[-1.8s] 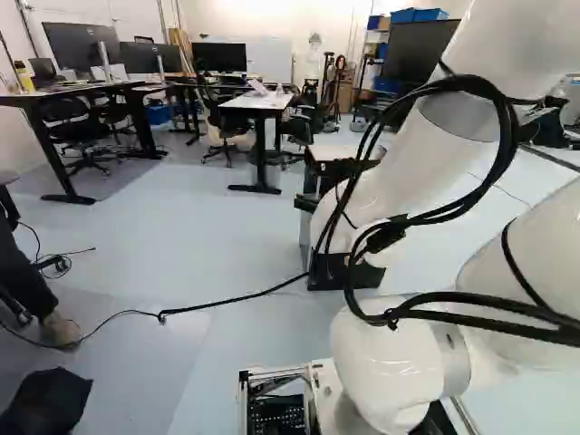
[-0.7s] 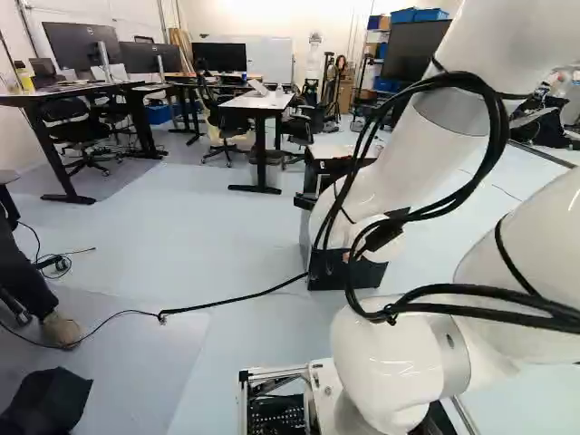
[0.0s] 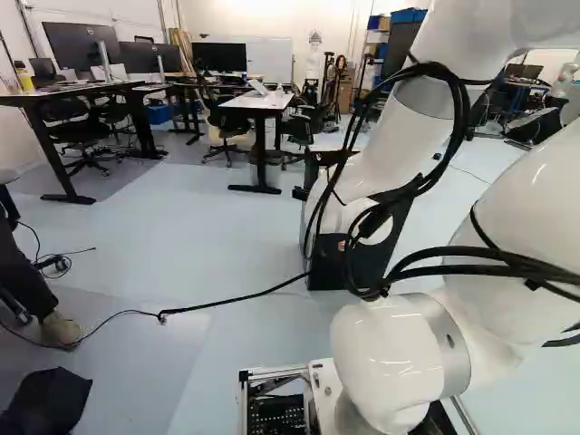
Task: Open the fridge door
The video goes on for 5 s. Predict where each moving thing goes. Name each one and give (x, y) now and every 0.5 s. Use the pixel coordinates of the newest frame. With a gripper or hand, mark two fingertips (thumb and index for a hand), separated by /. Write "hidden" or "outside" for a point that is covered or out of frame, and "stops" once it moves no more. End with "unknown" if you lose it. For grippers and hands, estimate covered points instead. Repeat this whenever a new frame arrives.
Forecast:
robot gripper: (304, 187)/(356, 188) (303, 183)/(353, 185) (303, 180)/(348, 184) (303, 177)/(344, 183) (303, 176)/(338, 186) (304, 176)/(332, 190) (306, 176)/(326, 193) (309, 177)/(323, 197) (311, 178)/(321, 198) stops

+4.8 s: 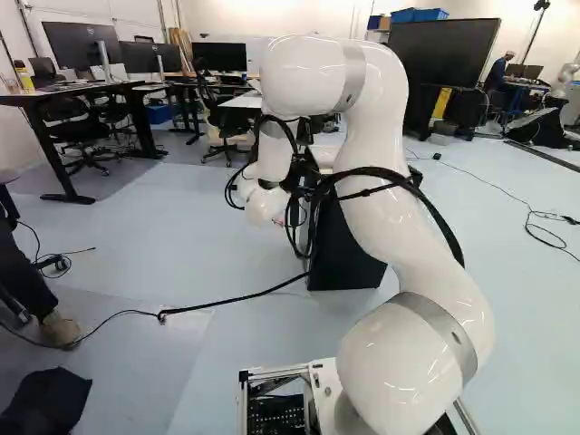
robot gripper: (314, 175)/(319, 195) (317, 175)/(322, 196) (321, 176)/(325, 197) (326, 178)/(329, 199) (332, 183)/(336, 203) (335, 186)/(338, 206) (332, 185)/(336, 205) (328, 182)/(332, 203) (324, 180)/(328, 201) stops

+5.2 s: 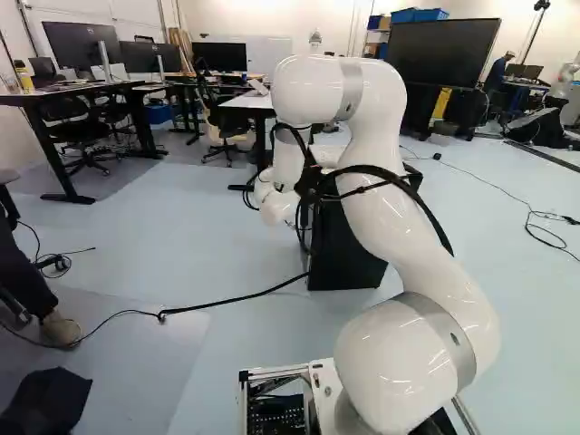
black mini fridge door: (356, 233) (356, 233) (365, 247) (371, 253) (383, 261) (397, 266) (404, 267) (407, 267) (412, 267) (421, 266) (431, 264)
long black cable: (163, 314) (163, 314) (166, 313) (168, 312) (173, 312) (180, 316) (184, 318) (185, 318) (185, 318) (191, 322) (200, 328)
robot gripper: (324, 176)/(328, 197) (332, 179)/(335, 200) (344, 188)/(349, 209) (358, 201)/(362, 225) (375, 217)/(380, 244) (384, 225)/(389, 252) (388, 224)/(394, 251) (399, 219)/(403, 244) (416, 216)/(417, 239) (434, 217)/(431, 239) (450, 219)/(445, 240)

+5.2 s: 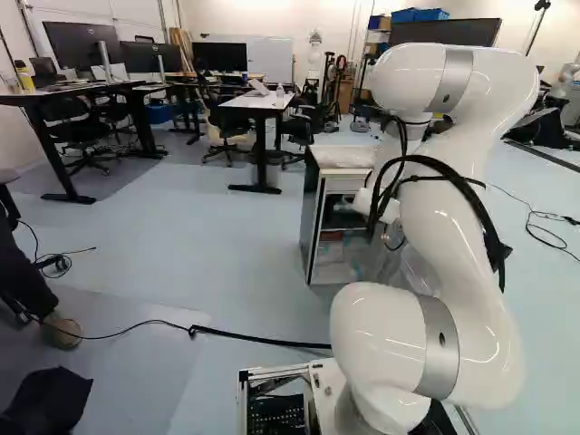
long black cable: (204, 330) (213, 336) (215, 339) (216, 342) stops
robot gripper: (456, 220)/(450, 240) (468, 220)/(462, 239) (466, 218)/(462, 238) (464, 216)/(461, 237) (460, 214)/(459, 236) (451, 212)/(456, 235) (439, 207)/(451, 230) (433, 204)/(447, 226) (420, 198)/(440, 221) (392, 190)/(425, 214) (351, 185)/(397, 201)

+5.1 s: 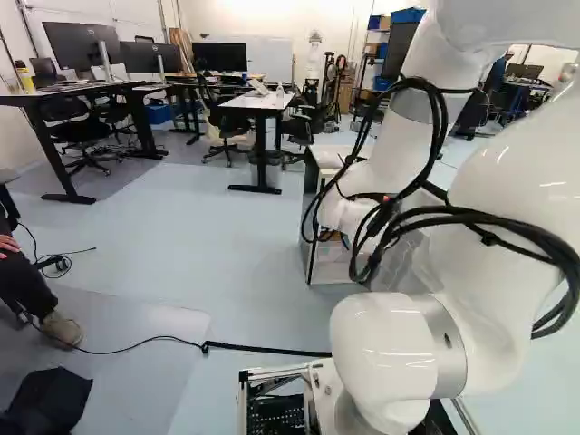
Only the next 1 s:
robot gripper: (342, 185)/(390, 198) (320, 187)/(372, 193) (311, 191)/(363, 194)
human hand: (14, 239)/(18, 251) (14, 238)/(20, 250) (2, 249)/(7, 256)

